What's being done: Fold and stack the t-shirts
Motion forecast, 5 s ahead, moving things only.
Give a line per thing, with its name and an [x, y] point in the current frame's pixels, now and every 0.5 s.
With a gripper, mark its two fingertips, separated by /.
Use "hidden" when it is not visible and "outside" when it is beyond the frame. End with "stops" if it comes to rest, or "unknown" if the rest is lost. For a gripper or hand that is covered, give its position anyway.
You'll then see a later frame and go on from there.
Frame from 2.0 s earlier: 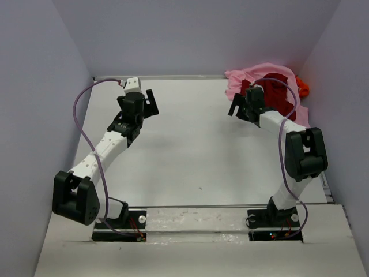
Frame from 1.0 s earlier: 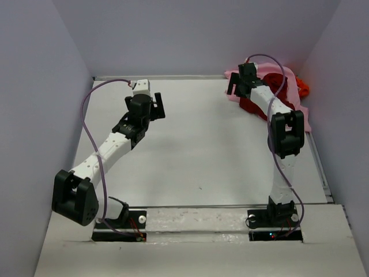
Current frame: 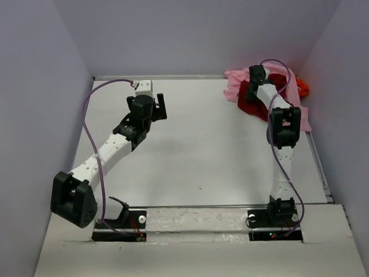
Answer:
dark red t-shirt: [265, 97] [262, 85] [251, 79] [206, 97] [182, 109] [193, 116] [212, 131] [217, 134] stops
robot's left gripper: [143, 109]/[162, 107] [143, 108]/[162, 107] [144, 109]/[163, 108] [143, 108]/[162, 107] [136, 106]/[156, 104] [137, 105]/[157, 103] [138, 106]/[159, 105] [167, 121]/[186, 125] [170, 143]/[188, 145] [176, 162]/[193, 166] [177, 159]/[195, 163]
robot's right gripper: [252, 99]/[258, 100] [254, 96]/[254, 96] [260, 53]/[261, 53] [216, 66]/[217, 66] [167, 88]/[168, 87] [223, 102]/[224, 102] [217, 111]/[235, 108] [209, 105]/[226, 102] [211, 99]/[227, 97] stops

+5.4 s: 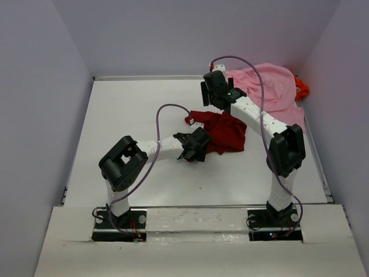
dark red t-shirt: [217, 134] [217, 134] [217, 133] [195, 126] [166, 133] [158, 159] stops
robot's left gripper: [182, 153]/[199, 157] [177, 149]/[194, 153] [186, 150]/[186, 150] [187, 119]/[187, 119] [148, 67]/[148, 67] [153, 91]/[153, 91] [146, 90]/[146, 90] [151, 93]/[151, 93] stops
robot's right gripper: [211, 99]/[227, 96] [211, 99]/[228, 97] [212, 99]/[228, 97] [214, 106]/[231, 103] [212, 111]/[228, 109] [200, 114]/[214, 112] [181, 118]/[193, 115] [166, 141]/[178, 136] [175, 143]/[187, 139] [172, 142]/[183, 138] [178, 138]/[178, 138]

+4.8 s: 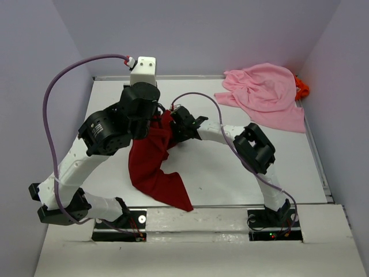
dark red t-shirt: [157, 159] [159, 159] [172, 155] stops
robot's right gripper: [176, 139]/[180, 138] [183, 137]/[183, 137] [190, 122]/[200, 118] [190, 132]/[203, 127] [205, 135]/[220, 133] [202, 145]/[215, 142] [204, 145]/[210, 144] [200, 148]/[213, 146] [205, 146]/[209, 145] [203, 145]/[211, 144] [202, 142]/[207, 140]

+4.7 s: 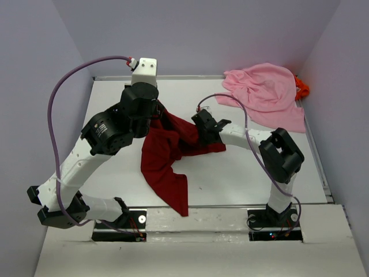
dark red t-shirt: [174, 154] [174, 154] [174, 154] [174, 154] [174, 154] [176, 147] [181, 142] [188, 142] [192, 140] [190, 133] [187, 133]
robot's left gripper: [148, 94]/[148, 94] [148, 94]/[148, 94] [149, 94]/[149, 94] [150, 94]/[150, 94] [153, 98]/[153, 98] [146, 103]/[146, 103] [95, 85]/[95, 85] [98, 89]/[98, 89] [123, 73]/[123, 73] [130, 64]/[130, 64] [143, 72]/[147, 71]
robot's right gripper: [204, 141]/[207, 140] [200, 143]/[210, 140] [206, 144]/[209, 144] [207, 144]/[207, 144] [209, 139]/[209, 139] [221, 118]/[221, 118] [267, 88]/[267, 88] [288, 97]/[288, 97] [244, 86]/[244, 86] [245, 78]/[245, 78] [228, 85]/[231, 85]

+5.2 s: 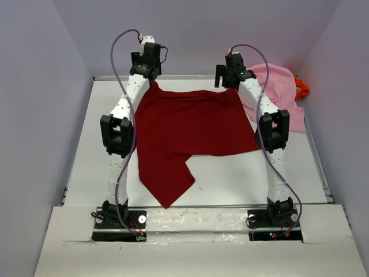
robot's left gripper: [137, 71]/[151, 70] [145, 86]/[163, 86] [154, 128]/[173, 130] [163, 141]/[182, 145] [163, 140]/[181, 144] [160, 134]/[180, 138] [158, 148]/[177, 152] [159, 121]/[177, 124] [161, 100]/[177, 101] [158, 117]/[174, 119] [157, 124]/[174, 127]
robot's right gripper: [219, 85]/[235, 85] [226, 94]/[242, 95] [231, 132]/[247, 134] [242, 144]/[258, 148] [244, 145]/[260, 150] [244, 144]/[259, 148] [242, 143]/[257, 147] [224, 119]/[239, 121] [208, 108]/[221, 108] [211, 113]/[224, 114] [218, 118]/[232, 119]

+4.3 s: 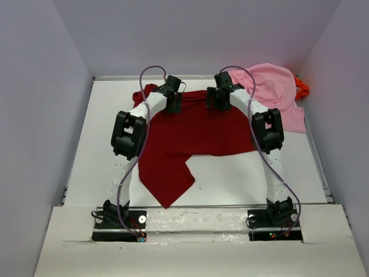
dark red t-shirt: [186, 133] [186, 133] [186, 133] [186, 133] [185, 126] [182, 120] stops
robot's left gripper: [159, 111]/[174, 113] [158, 117]/[175, 120] [158, 131]/[174, 135] [160, 136]/[175, 140] [161, 125]/[175, 127] [150, 118]/[165, 119] [162, 104]/[180, 108] [153, 125]/[171, 129] [154, 127]/[172, 131] [160, 137]/[177, 144] [170, 170]/[185, 180]
robot's right gripper: [208, 109]/[221, 110] [217, 115]/[231, 116] [216, 127]/[230, 127] [214, 129]/[227, 129] [209, 118]/[222, 118] [207, 114]/[220, 113] [222, 117]/[237, 117] [232, 138]/[247, 139] [241, 136]/[255, 138] [238, 133]/[251, 136] [236, 132]/[250, 135]

